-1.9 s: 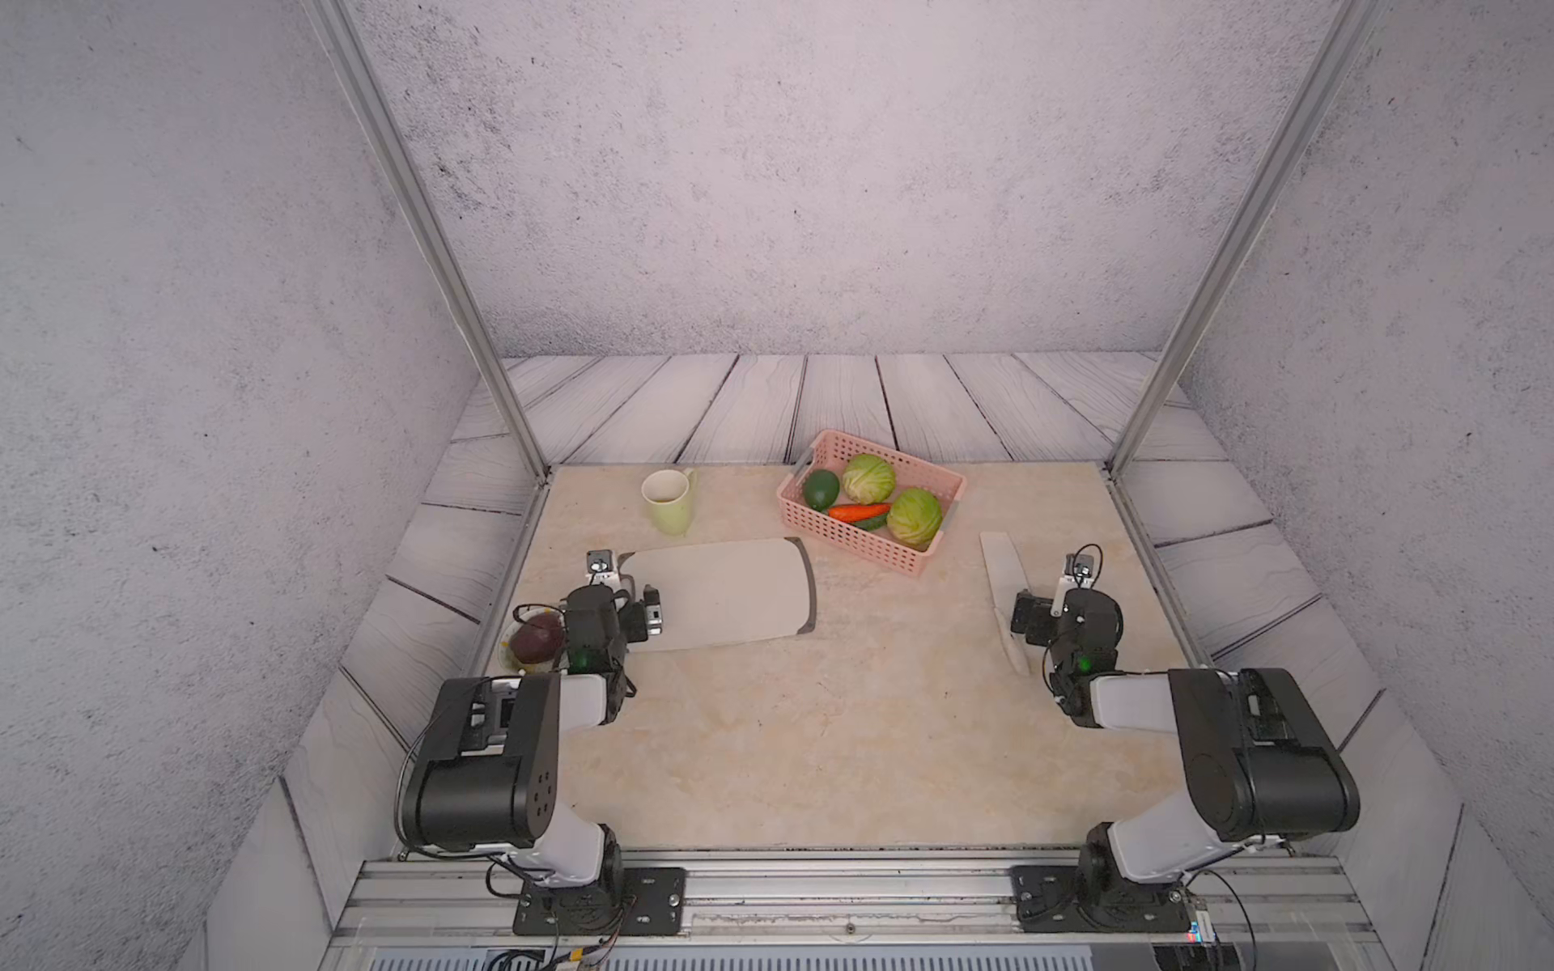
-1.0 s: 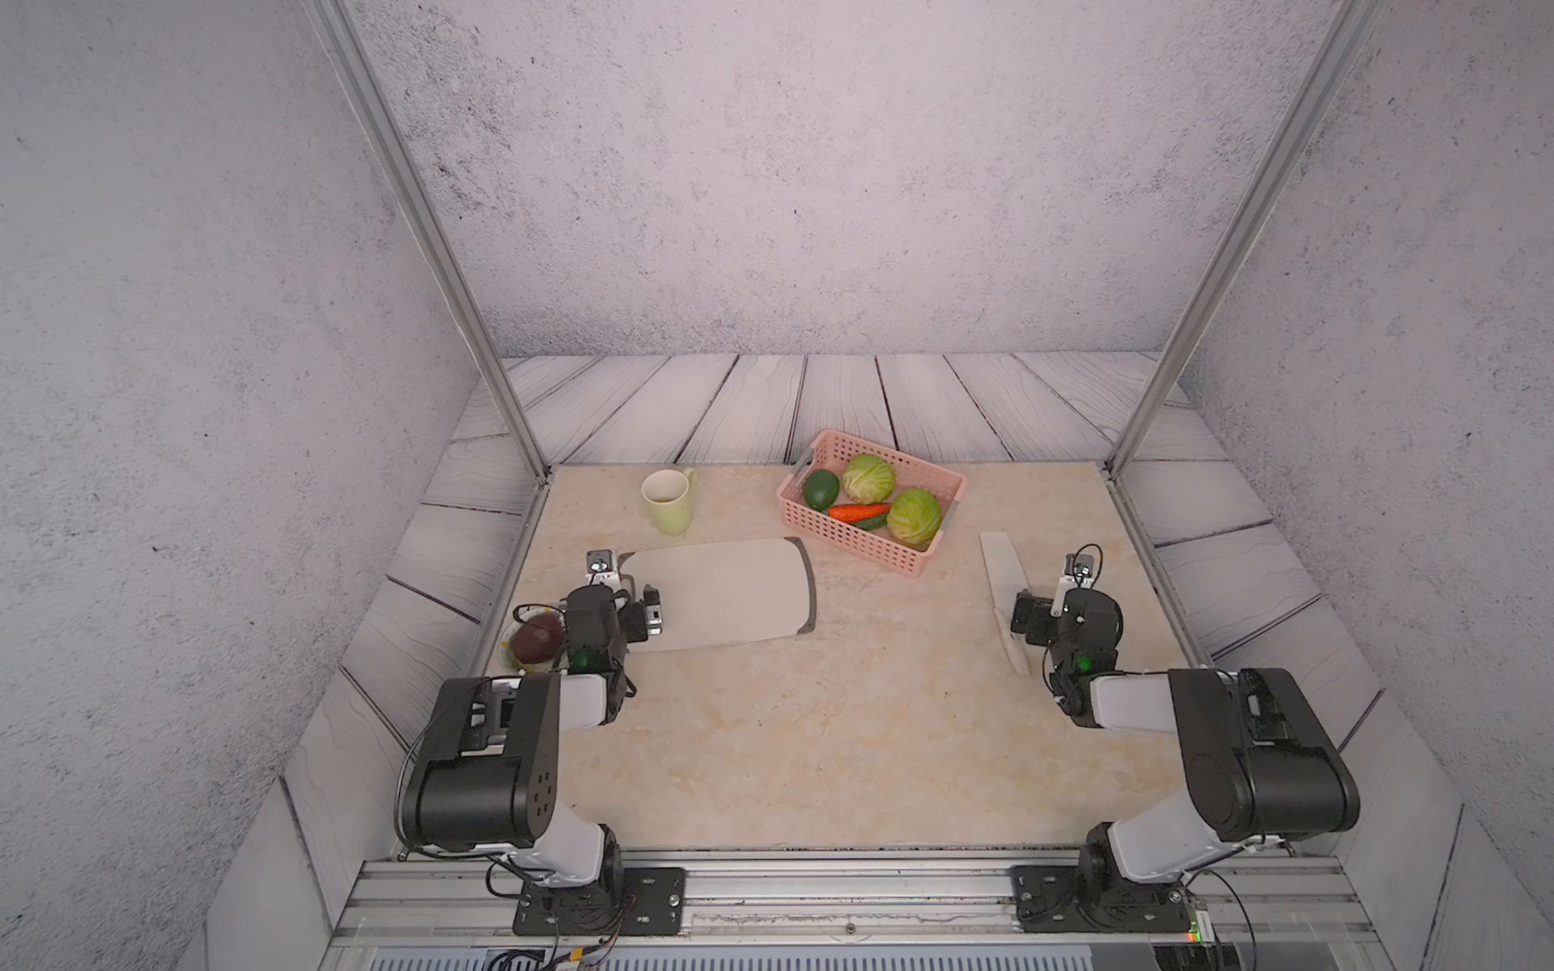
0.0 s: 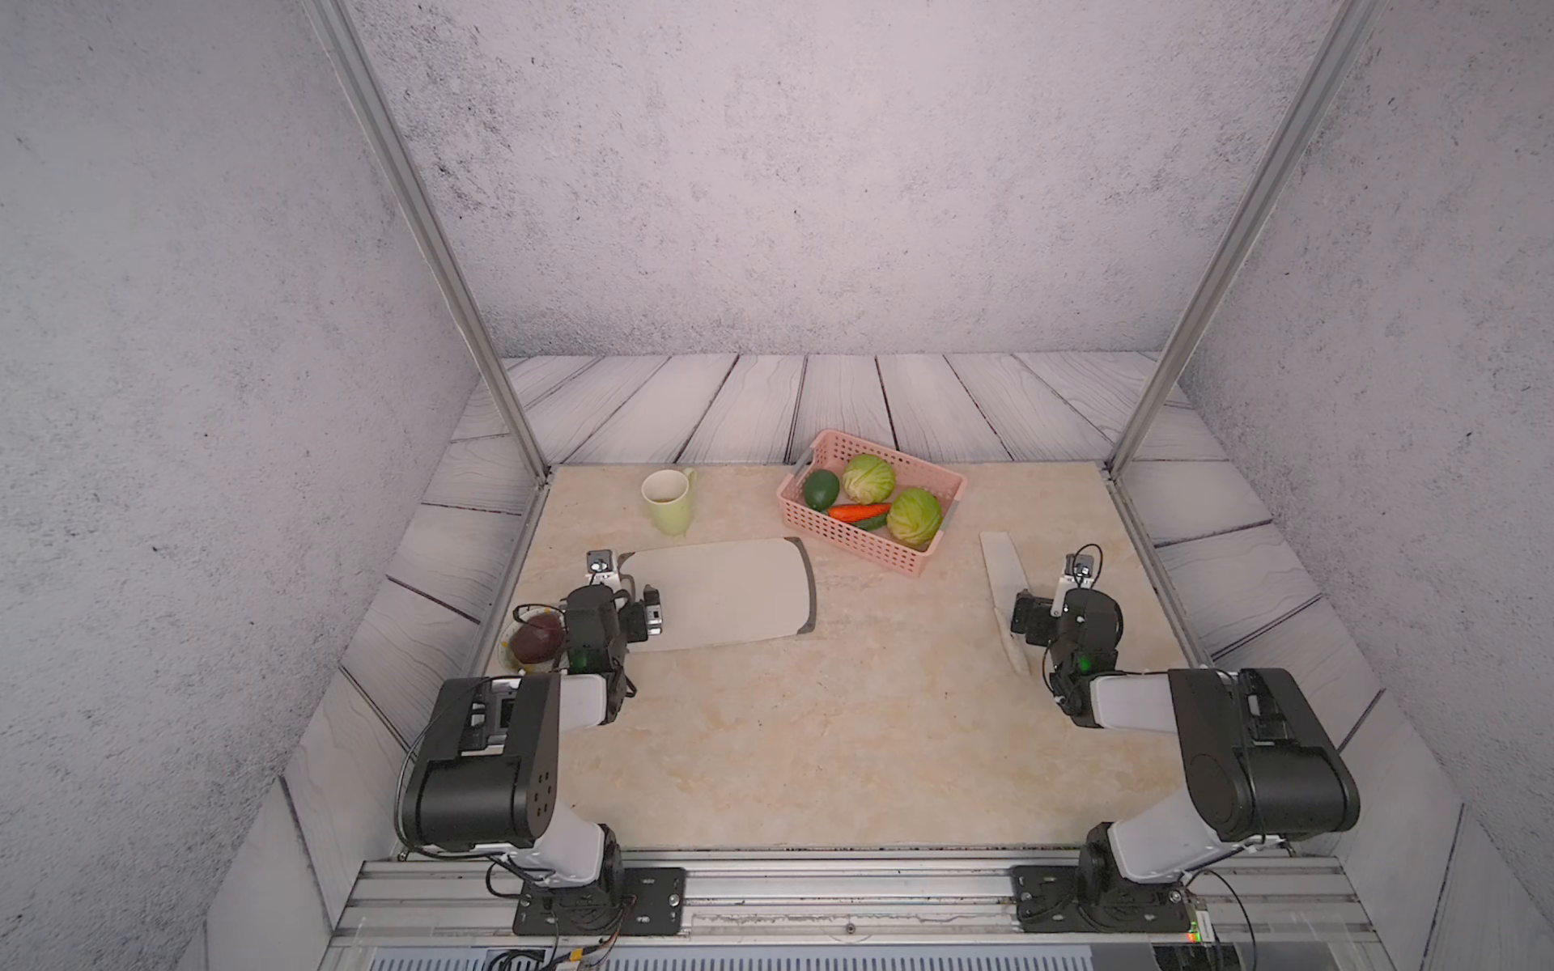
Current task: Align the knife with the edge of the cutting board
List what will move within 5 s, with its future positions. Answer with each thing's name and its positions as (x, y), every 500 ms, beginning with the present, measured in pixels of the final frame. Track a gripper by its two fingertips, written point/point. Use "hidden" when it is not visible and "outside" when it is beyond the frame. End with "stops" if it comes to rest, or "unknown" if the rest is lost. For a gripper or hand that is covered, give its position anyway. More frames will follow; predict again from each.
white cutting board with grey ends: (711, 595) (711, 595) (711, 595) (711, 595) (711, 595) (711, 595) (711, 595) (711, 595) (712, 599) (716, 615) (720, 626)
robot's left gripper: (586, 594)/(646, 588) (587, 594)/(647, 588) (528, 568)/(591, 539) (542, 586)/(604, 551) (597, 599)/(653, 569) (612, 597)/(663, 568) (621, 602)/(670, 574) (627, 612)/(675, 583) (632, 618)/(682, 590) (636, 643)/(687, 615) (637, 660)/(689, 630)
robot's right gripper: (1026, 593)/(1088, 602) (1026, 593)/(1088, 602) (1056, 535)/(1122, 557) (1000, 581)/(1051, 607) (887, 620)/(937, 628) (817, 608)/(867, 610) (792, 613)/(843, 612) (779, 620)/(829, 618) (766, 627)/(816, 623) (771, 640)/(824, 635) (780, 649)/(834, 642)

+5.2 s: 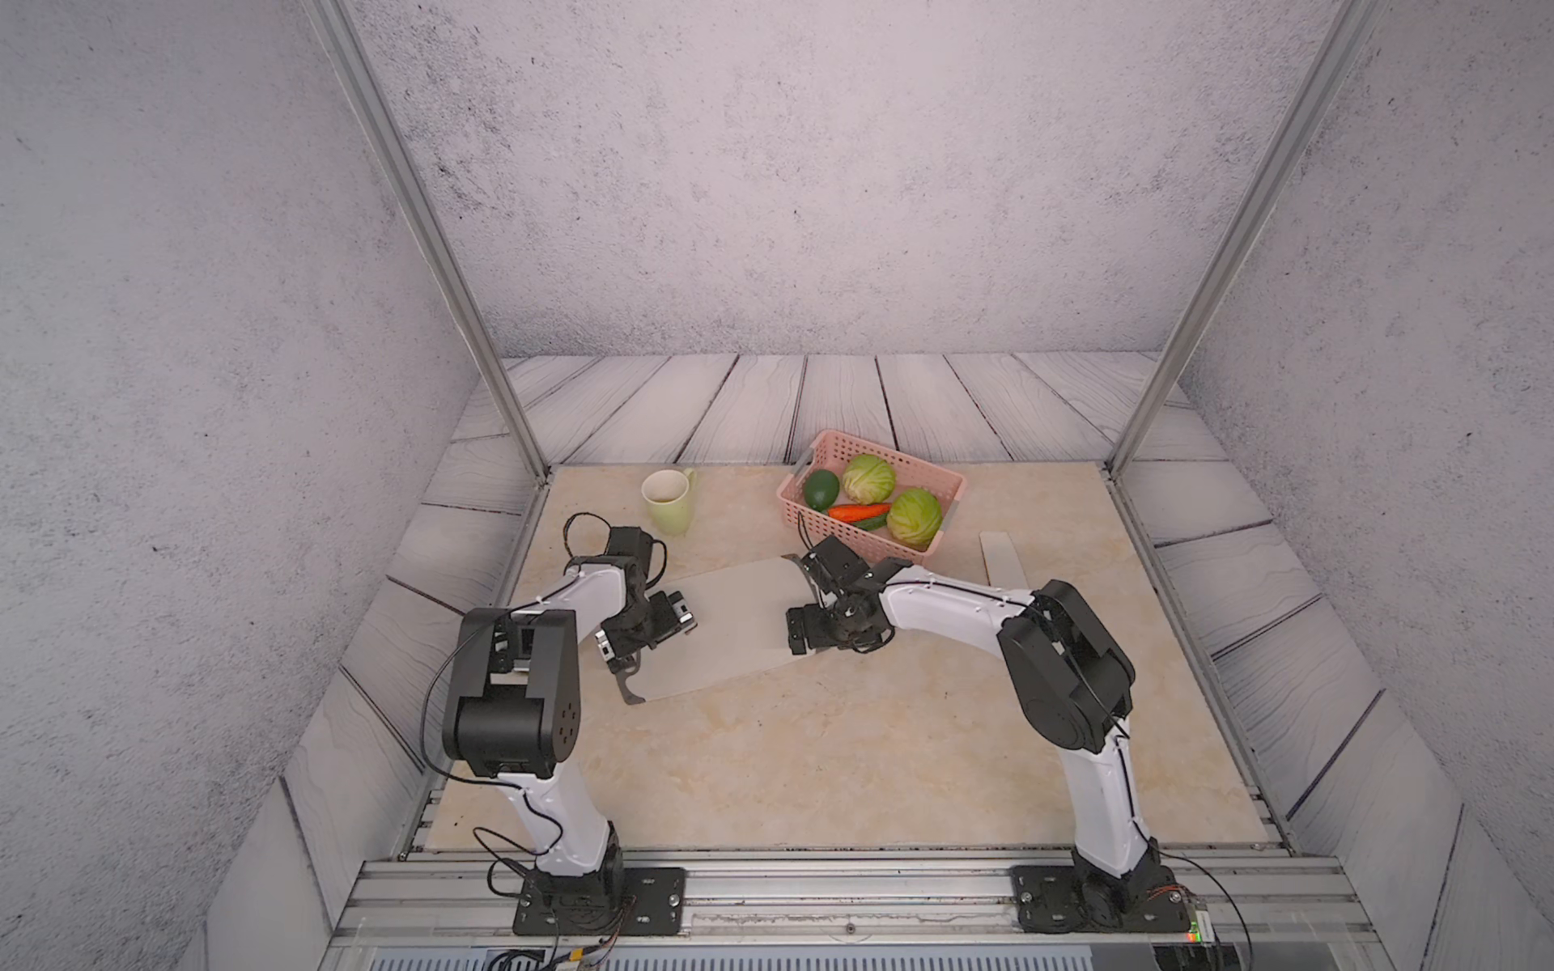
white cutting board with grey ends: (721, 626) (721, 626) (721, 626) (726, 632) (739, 647) (759, 661) (781, 676) (793, 683) (800, 685) stops
robot's left gripper: (635, 661)/(688, 631) (637, 653)/(688, 623) (637, 654)/(688, 623) (641, 656)/(693, 628) (654, 668)/(708, 643) (673, 678)/(730, 658) (694, 696)/(752, 679) (709, 699)/(769, 686) (715, 696)/(775, 685) (720, 686)/(781, 673) (684, 685)/(742, 662)
robot's right gripper: (790, 642)/(844, 637) (782, 618)/(834, 613) (778, 621)/(829, 617) (777, 639)/(829, 634) (794, 667)/(848, 663) (815, 688)/(871, 685) (838, 700)/(895, 699) (856, 713)/(914, 713) (861, 715)/(919, 715) (866, 724)/(926, 723) (870, 731)/(929, 729)

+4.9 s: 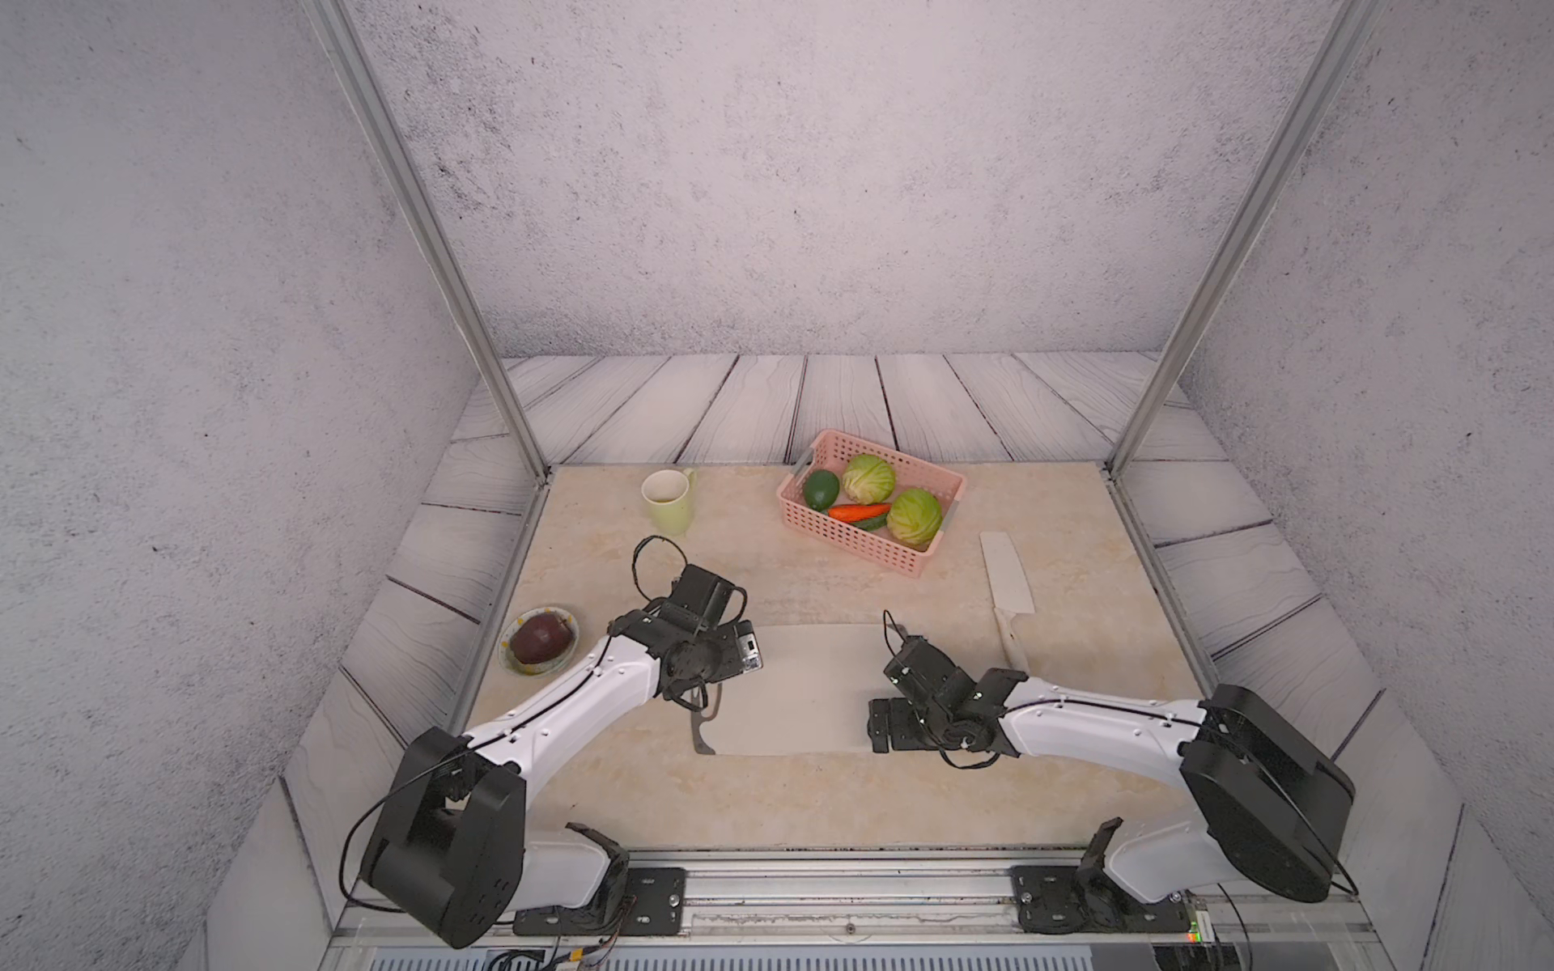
robot's left gripper: (692, 673)/(752, 653) (678, 713)/(733, 685) (691, 706)/(743, 677) (699, 694)/(749, 664) (703, 682)/(753, 653) (705, 681)/(756, 654) (713, 681)/(765, 656) (716, 688)/(769, 664) stops

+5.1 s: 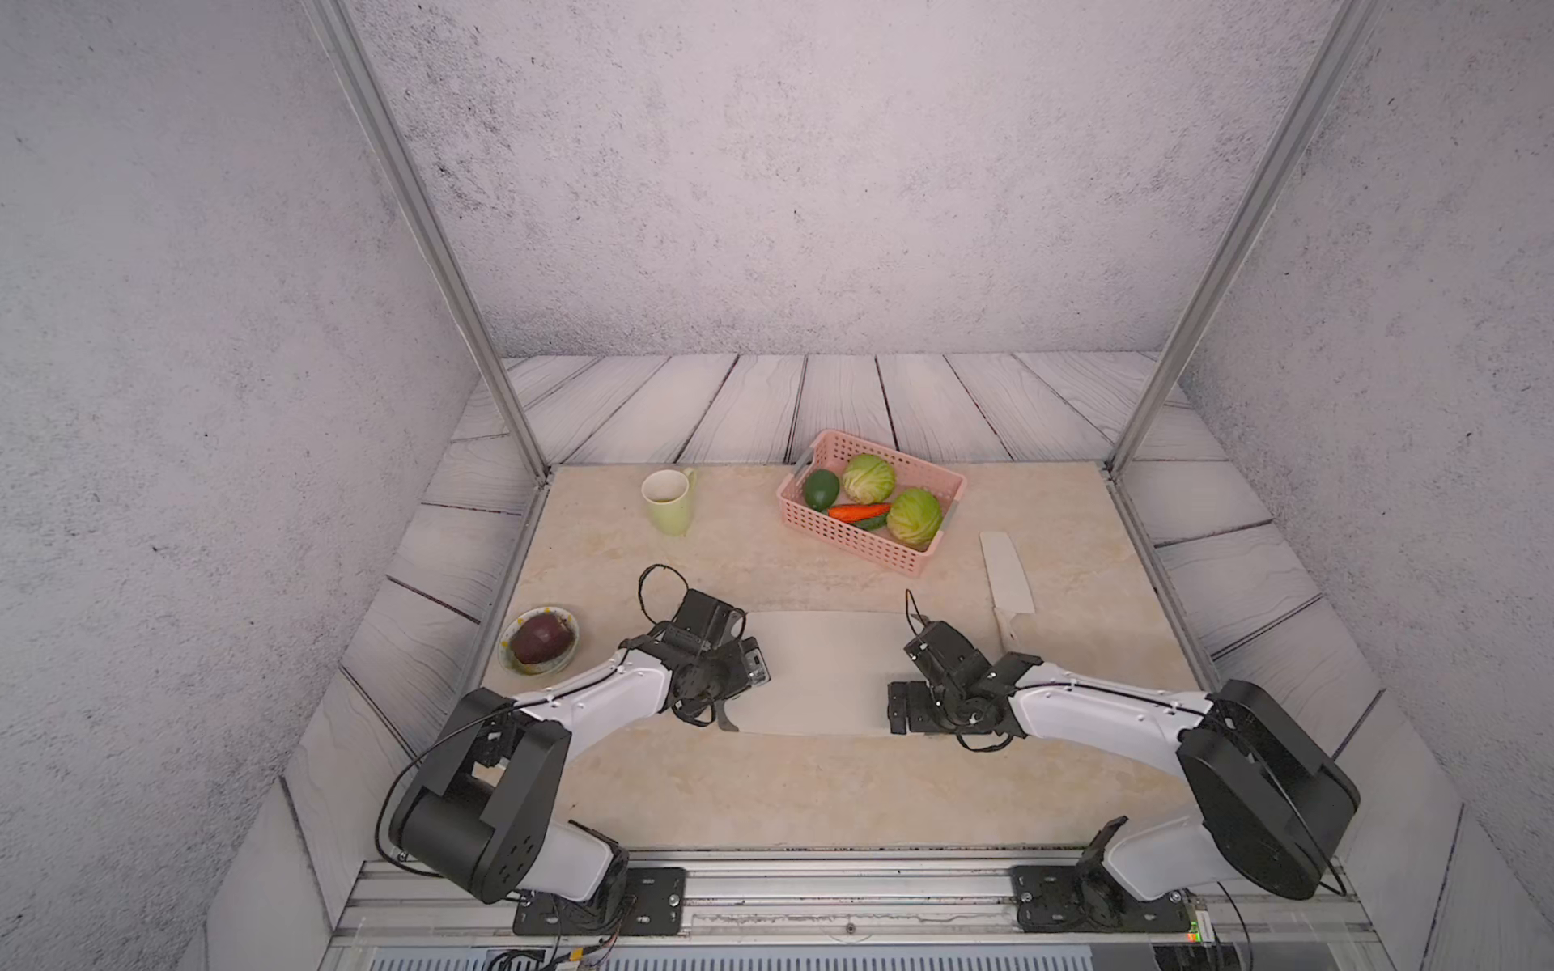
robot's left gripper: (711, 697)/(764, 670) (693, 704)/(746, 674) (674, 654)/(731, 626) (650, 559)/(714, 543) (645, 554)/(710, 543) (648, 551)/(713, 543) (653, 551)/(716, 544) (657, 552)/(720, 546) (657, 551)/(720, 545) (659, 552)/(721, 546) (677, 560)/(737, 555)
robot's right gripper: (889, 714)/(949, 715) (896, 714)/(955, 718) (925, 707)/(987, 715) (972, 651)/(1033, 670) (985, 623)/(1044, 644) (988, 627)/(1028, 641) (991, 627)/(1020, 636) stops

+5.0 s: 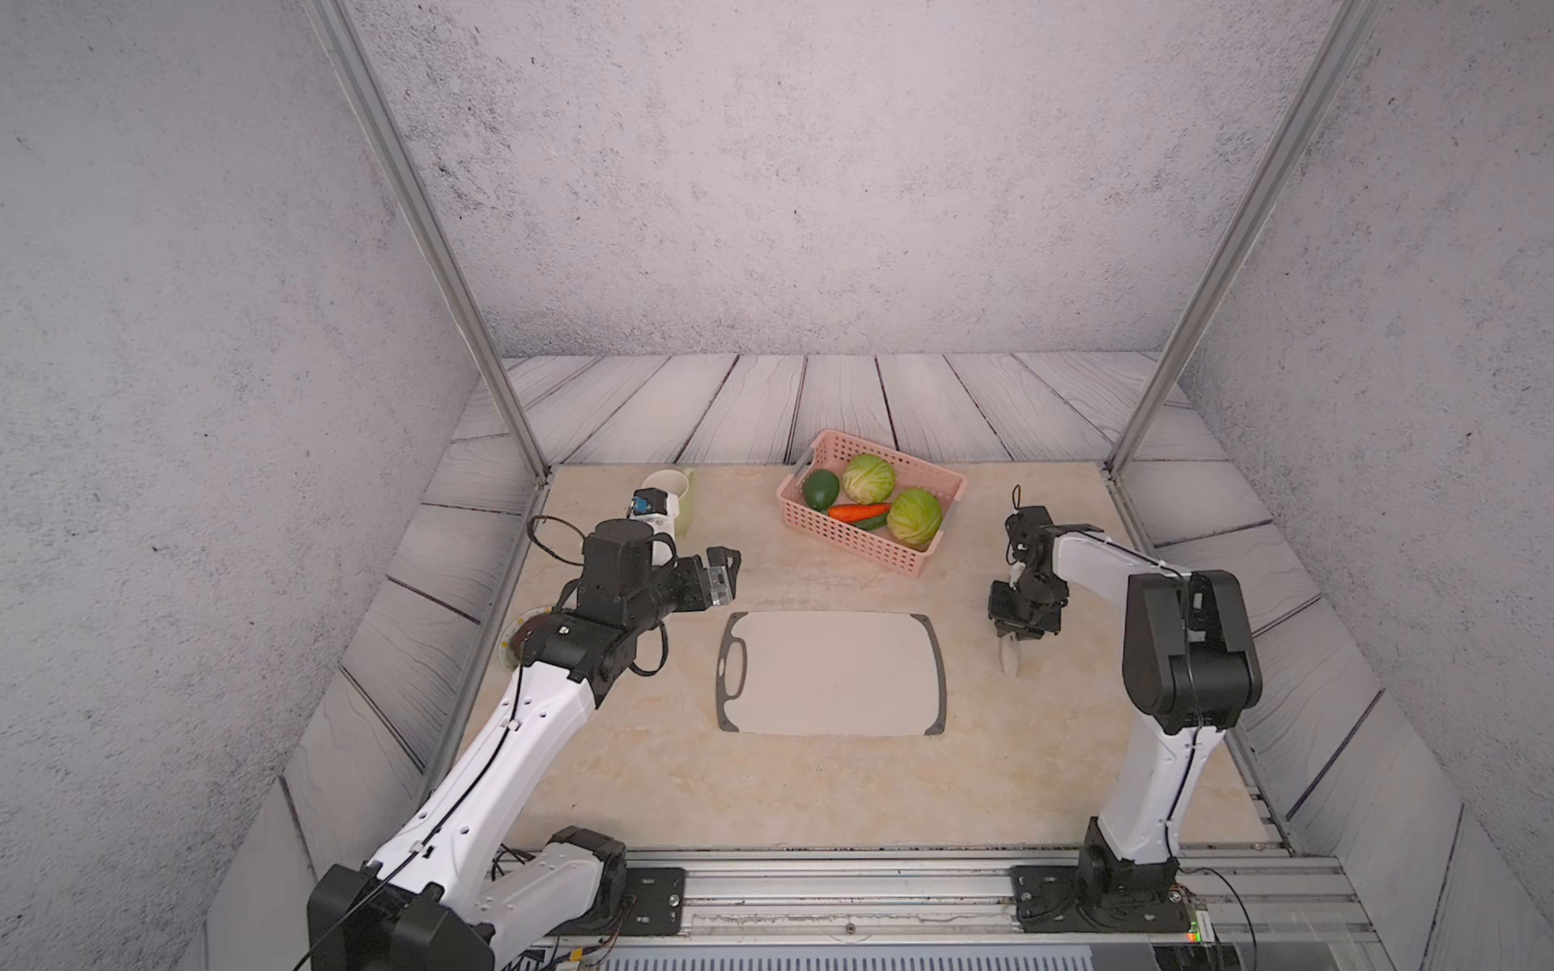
white knife: (1013, 597) (1022, 597) (1024, 623) (1020, 642) (1016, 649) (1012, 655) (1008, 658) (1010, 658) (1008, 670) (988, 685) (959, 685)
robot's right gripper: (999, 634)/(1012, 637) (1008, 636)/(1021, 640) (1009, 663)/(1022, 668) (997, 688)/(1010, 692) (992, 697)/(1010, 702) (988, 698)/(1010, 704) (989, 694)/(1013, 701) (996, 694)/(1008, 697) (994, 706)/(1007, 709) (974, 724)/(987, 726) (946, 729)/(959, 730)

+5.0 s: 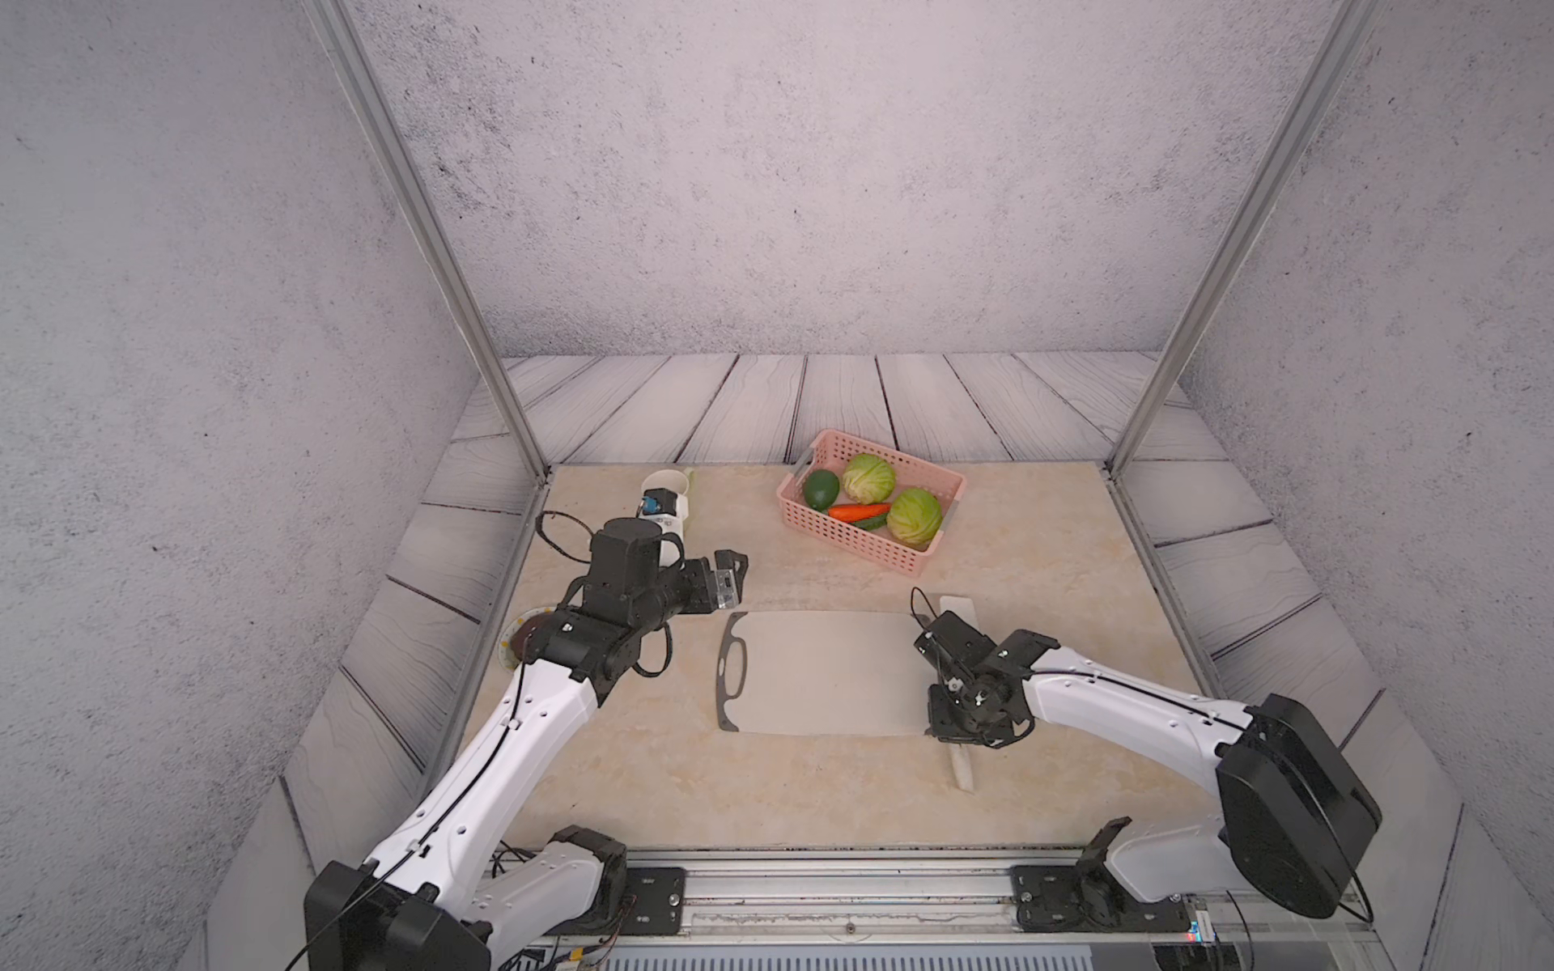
white knife: (959, 685) (935, 685) (923, 691) stops
robot's right gripper: (946, 729)/(959, 730) (922, 729)/(935, 729) (909, 735)/(922, 735) (905, 736)/(918, 736) (899, 735)/(920, 735) (882, 736)/(922, 735) (895, 743)/(936, 742) (899, 752)/(935, 752) (903, 757)/(924, 757) stops

